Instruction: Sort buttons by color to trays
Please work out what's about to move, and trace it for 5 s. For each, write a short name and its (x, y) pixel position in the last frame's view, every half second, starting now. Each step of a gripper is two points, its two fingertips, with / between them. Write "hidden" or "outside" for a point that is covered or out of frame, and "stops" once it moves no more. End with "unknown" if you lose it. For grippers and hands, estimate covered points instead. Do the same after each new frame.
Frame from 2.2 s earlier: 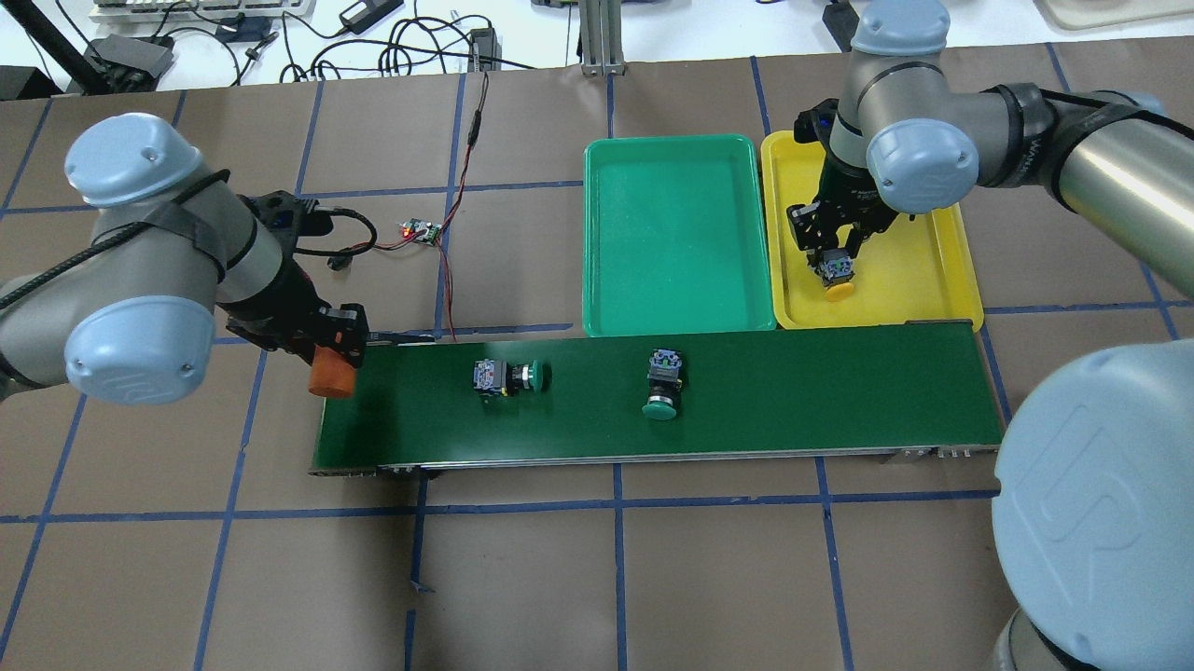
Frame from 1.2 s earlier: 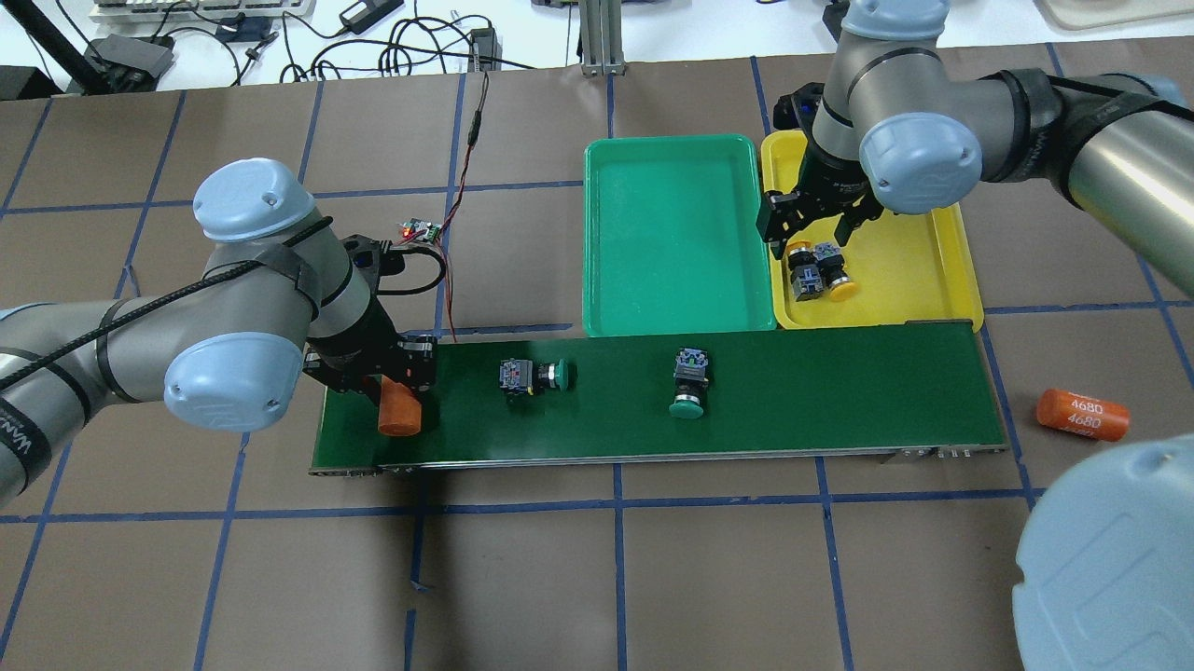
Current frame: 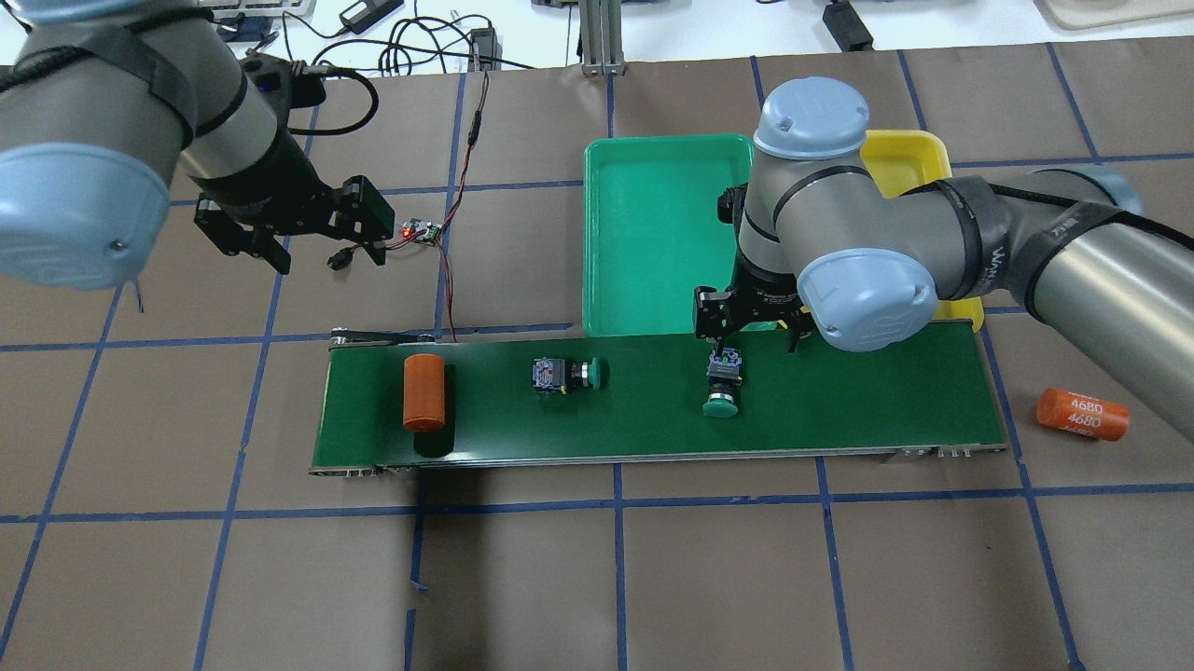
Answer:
orange cylinder: (424, 391) (441, 391) (454, 391) (467, 390) (480, 390) (494, 389) (508, 388) (517, 388) (530, 388) (543, 388) (560, 386)
green push button: (722, 380) (736, 380) (743, 362) (750, 342) (736, 263) (736, 265) stops
green push button: (565, 375) (579, 375) (592, 374) (605, 373) (617, 373) (631, 373) (646, 373) (658, 371) (671, 371) (685, 371) (700, 370)
robot's left gripper: (294, 270)/(381, 261) (267, 233)/(360, 225) (263, 231)/(356, 221) (259, 230)/(353, 219) (255, 229)/(350, 218) stops
robot's right gripper: (720, 348)/(786, 345) (720, 365)/(783, 363) (724, 373)/(777, 371) (731, 329)/(763, 328) (717, 253)/(747, 251) (720, 251)/(750, 248) (713, 251)/(773, 242) (728, 268)/(788, 241) (731, 318)/(784, 281) (718, 334)/(772, 295) (735, 341)/(767, 287)

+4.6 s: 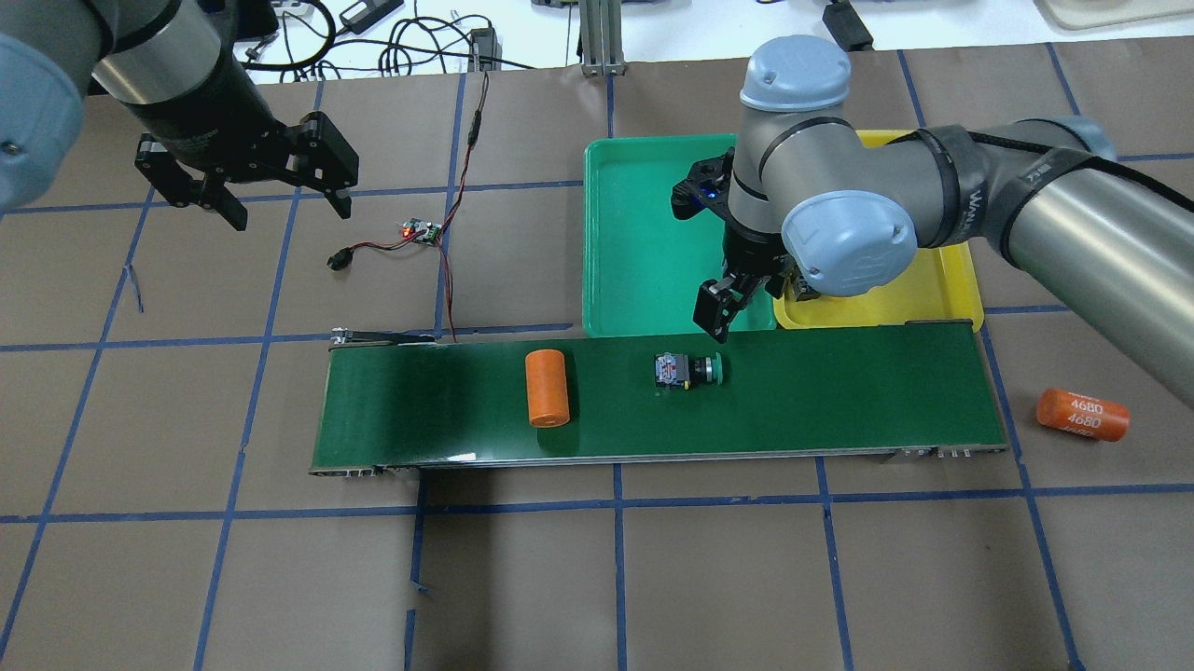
orange cylinder: (547, 388) (564, 386) (578, 386) (593, 386) (608, 385) (624, 384) (636, 384) (647, 384) (667, 382) (683, 382) (698, 381)
green push button: (688, 371) (704, 369) (719, 369) (735, 369) (750, 368) (765, 367) (774, 367) (780, 360) (722, 287) (706, 280) (697, 285)
robot's right gripper: (720, 336)/(770, 295) (742, 347)/(767, 290) (764, 373)/(776, 308) (790, 378)/(796, 312) (798, 390)/(801, 323) (784, 394)/(786, 327) (777, 390)/(777, 335) (774, 364)/(775, 335) (723, 295)/(723, 268) (697, 276)/(697, 250) (689, 285)/(691, 232)

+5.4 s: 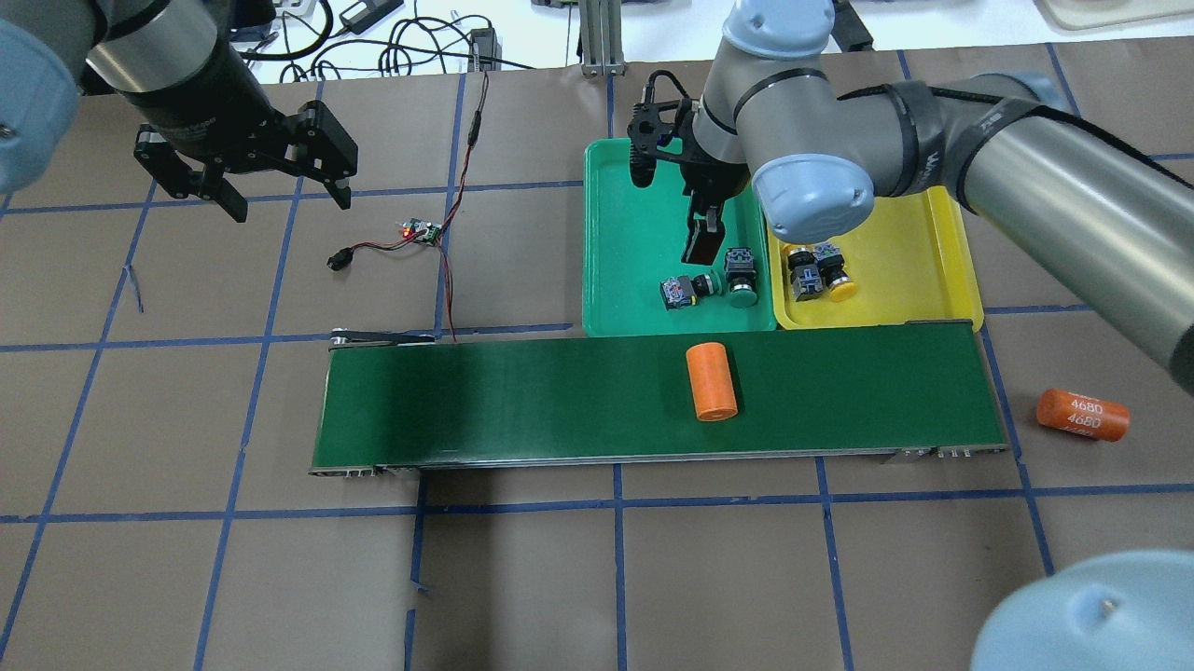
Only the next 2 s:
orange cylinder: (711, 380) (727, 380) (742, 380) (756, 380) (771, 379)
robot's right gripper: (689, 257)/(692, 195) (735, 262)/(736, 187) (770, 285)/(792, 206) (781, 264)/(850, 204) (787, 248)/(879, 207)

